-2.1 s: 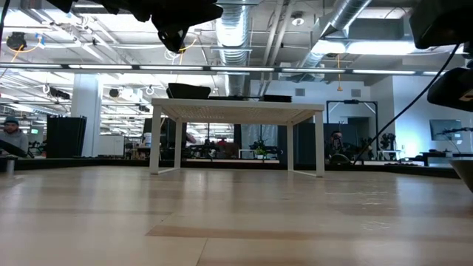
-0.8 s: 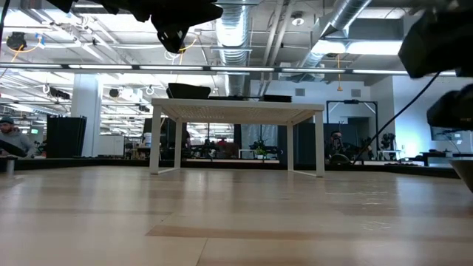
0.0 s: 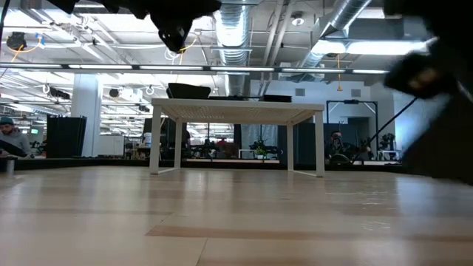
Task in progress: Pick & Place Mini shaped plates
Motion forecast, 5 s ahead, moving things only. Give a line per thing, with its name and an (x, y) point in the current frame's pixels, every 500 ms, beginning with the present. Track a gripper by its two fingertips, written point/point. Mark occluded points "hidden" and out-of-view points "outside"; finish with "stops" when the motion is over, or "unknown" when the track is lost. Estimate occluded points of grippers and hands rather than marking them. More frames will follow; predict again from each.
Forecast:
black square bowl: (448, 143) (298, 36) (300, 63) (299, 70) (286, 76) (256, 32) (202, 47) (188, 79) (188, 85) (188, 88) (188, 90)
robot's left gripper: (221, 5)/outside outside (273, 42)/(269, 29) (268, 43)/(266, 39) (260, 51)/(260, 50) (247, 6)/(247, 6) (194, 25)/(194, 25) (191, 69)/(191, 69) (184, 79)/(185, 79) (205, 26)/(206, 21) (185, 20)/(179, 9)
robot's right gripper: outside outside (316, 29)/(315, 29) (321, 36)/(320, 37) (306, 25)/(296, 30) outside (379, 41)/(363, 46) (358, 60)/(347, 65) (369, 54)/(356, 60) (356, 42)/(345, 49) (365, 42)/(350, 55)

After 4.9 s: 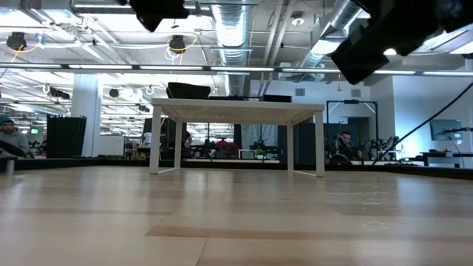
shallow black mini plate: hidden hidden hidden hidden hidden (351, 92) (285, 78) (277, 89) (276, 94) stops
robot's left gripper: (189, 13)/(185, 3) (182, 30)/(177, 19) (184, 27)/(179, 15) (184, 26)/(179, 15) (184, 26)/(179, 14) (184, 25)/(180, 14) (185, 26)/(181, 14) (187, 23)/(183, 11) (188, 22)/(183, 10) (188, 22)/(183, 10) outside
robot's right gripper: (354, 47)/(342, 57) (409, 43)/(375, 69) outside outside outside (315, 68)/(314, 68) (282, 74)/(282, 74) (273, 86)/(273, 86) (273, 90)/(272, 90) (284, 76)/(282, 77) outside/(333, 4)

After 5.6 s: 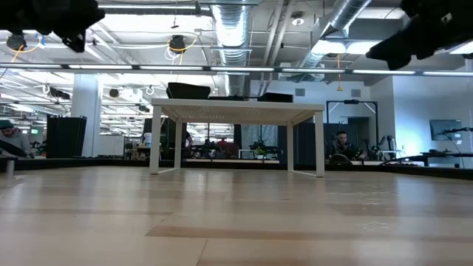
robot's left gripper: (104, 15)/(97, 7) (106, 2)/outside stops
robot's right gripper: (367, 52)/(364, 54) (370, 52)/(367, 55) (372, 73)/(369, 76) stops

